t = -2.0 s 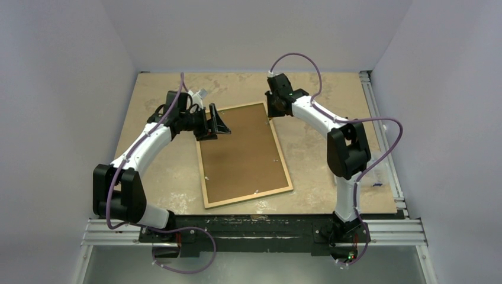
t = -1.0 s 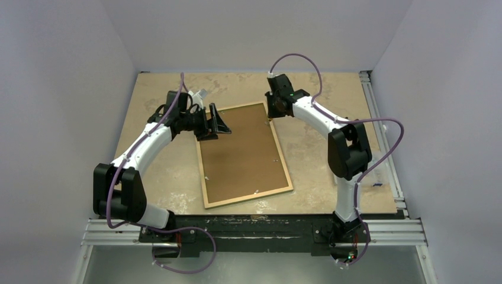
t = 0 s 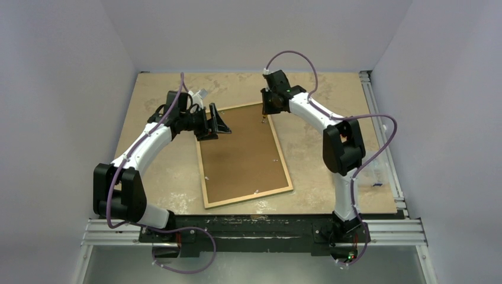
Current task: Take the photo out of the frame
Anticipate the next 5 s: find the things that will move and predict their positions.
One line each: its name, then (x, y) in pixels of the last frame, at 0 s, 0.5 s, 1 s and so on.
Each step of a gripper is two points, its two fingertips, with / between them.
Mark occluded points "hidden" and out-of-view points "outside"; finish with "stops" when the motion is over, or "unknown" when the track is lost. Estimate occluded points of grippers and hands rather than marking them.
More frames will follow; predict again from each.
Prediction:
wooden picture frame: (239, 152) (239, 152) (239, 152) (240, 152) (237, 150) (228, 148) (231, 151) (239, 151) (238, 150) (234, 147) (232, 146)
small screwdriver: (264, 114) (274, 128) (292, 149) (299, 157) (299, 161) (296, 164) (286, 168) (290, 159) (293, 151) (292, 141) (289, 137)
robot's left gripper: (218, 137)/(230, 131) (217, 137)/(230, 132) (206, 147)/(223, 143) (200, 166)/(210, 160) (206, 164)/(208, 163) (208, 180)/(209, 178) (221, 185)/(222, 182) (234, 192)/(241, 176) (228, 152)/(242, 140) (224, 127)/(242, 128) (222, 131)/(239, 134)
robot's right gripper: (264, 113)/(267, 113) (270, 121)/(273, 121) (294, 148)/(297, 148) (301, 155)/(304, 154) (302, 157)/(304, 157) (297, 160)/(300, 160) (285, 168)/(288, 168) (288, 154)/(291, 154) (301, 152)/(304, 152) (297, 142)/(300, 142) (285, 129)/(289, 129)

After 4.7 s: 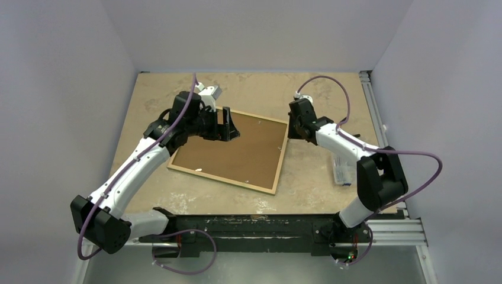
small screwdriver: (291, 136) (287, 138) (284, 141) (280, 143) (276, 143) (278, 145) (286, 152) (289, 159) (292, 162) (294, 165) (295, 167)
robot's left gripper: (222, 131)/(239, 134) (222, 132)/(239, 134) (222, 132)/(239, 135) (223, 132)/(240, 135) (224, 132)/(240, 135) (225, 133)/(242, 136) (231, 137)/(247, 139) (248, 155)/(264, 161) (240, 170)/(252, 185) (236, 172)/(247, 186) (237, 179)/(246, 189)
robot's right gripper: (291, 133)/(294, 134) (278, 135)/(282, 135) (281, 137)/(284, 136) (281, 139)/(284, 139) (275, 141)/(278, 140) (276, 142)/(279, 142) (286, 147)/(290, 147) (288, 157)/(291, 157) (292, 160)/(295, 160) (295, 163)/(298, 163) (294, 164)/(297, 164)

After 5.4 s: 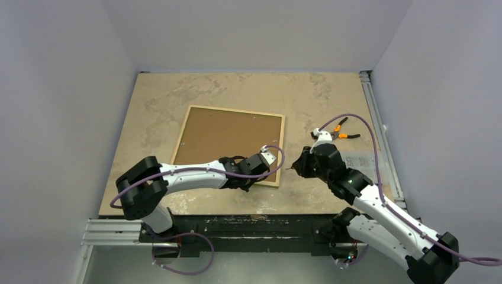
small screwdriver: (295, 167) (306, 164) (307, 165) (310, 164) (314, 166) (321, 166) (324, 164) (317, 163) (311, 163) stops
robot's left gripper: (244, 179)/(246, 181) (261, 170)/(262, 170) (266, 162)/(277, 170) (278, 172)/(283, 181) (279, 175)/(281, 179) (281, 165)/(284, 168) (287, 126)/(292, 127) (241, 145)/(259, 153) (218, 163)/(234, 170) (220, 168)/(236, 175) (233, 171)/(238, 174)
robot's right gripper: (294, 164)/(297, 164) (308, 161)/(311, 161) (307, 162)/(310, 163) (310, 161)/(313, 162) (312, 161)/(315, 162) (323, 163)/(326, 164) (324, 163)/(327, 164) (318, 160)/(321, 161) (312, 160)/(315, 161) stops

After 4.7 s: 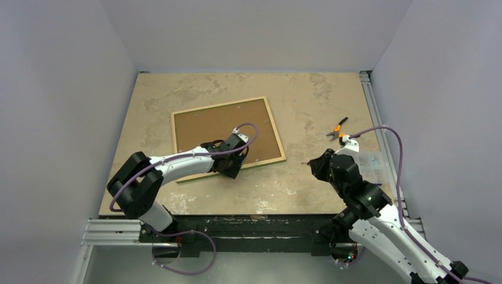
wooden picture frame: (225, 137) (226, 143) (239, 147) (241, 149) (241, 149) (238, 145) stops
small screwdriver: (311, 164) (311, 165) (307, 167) (306, 163) (301, 149) (293, 133) (286, 119) (283, 122) (281, 123) (279, 124) (276, 126)
robot's left gripper: (222, 168)/(233, 173) (239, 171)/(243, 173) (265, 169)/(267, 169) (263, 164)/(274, 165) (254, 128)/(267, 137) (248, 141)/(261, 154) (244, 137)/(258, 150) stops
robot's right gripper: (311, 162)/(315, 162) (311, 162)/(314, 163) (307, 165)/(310, 166) (304, 161)/(307, 162) (301, 147)/(304, 148) (292, 130)/(295, 130) (287, 115)/(291, 116) (284, 122)/(287, 123) (282, 123)/(285, 123) (281, 125)/(284, 125) (276, 126)/(279, 127)

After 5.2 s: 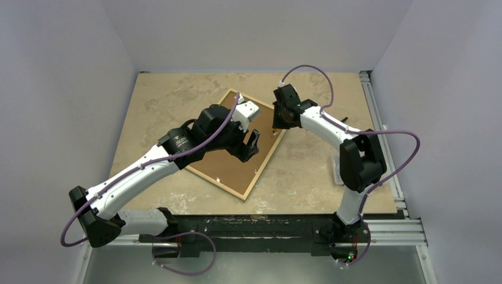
wooden picture frame: (236, 142) (236, 142) (236, 142) (236, 142) (236, 142) (236, 142) (236, 142) (236, 142) (240, 142) (245, 142) (247, 141)
small screwdriver: (275, 126) (279, 125) (277, 129) (278, 128) (279, 127) (284, 134) (293, 150) (301, 165) (303, 170) (303, 170) (294, 163)
robot's left gripper: (244, 137)/(258, 150) (244, 139)/(259, 151) (243, 138)/(258, 149) (244, 138)/(258, 149) (243, 138)/(258, 149) (247, 142)/(262, 153) (254, 164)/(265, 168) (253, 178)/(260, 180) (255, 179)/(258, 180) (275, 173)/(280, 175) (256, 134)/(267, 137)
robot's right gripper: (275, 127)/(278, 127) (279, 124)/(282, 124) (277, 128)/(280, 128) (279, 127)/(282, 127) (278, 124)/(281, 124) (289, 133)/(292, 133) (303, 152)/(306, 152) (303, 162)/(306, 163) (305, 166)/(308, 167) (305, 169)/(308, 169) (291, 160)/(295, 160)

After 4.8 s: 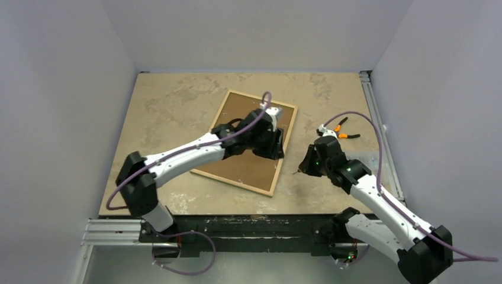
small screwdriver: (302, 169) (280, 155) (279, 150) (279, 151) (279, 154) (279, 156) (278, 157) (274, 158) stops
robot's left gripper: (272, 152)/(283, 155) (239, 129)/(252, 135) (233, 130)/(248, 139) stops
robot's right gripper: (301, 167)/(304, 167) (279, 151)/(282, 151) (279, 146)/(282, 146) (280, 151)/(284, 151) (278, 153)/(282, 153) (279, 155)/(282, 155) (277, 156)/(280, 156) (273, 158)/(277, 158) stops

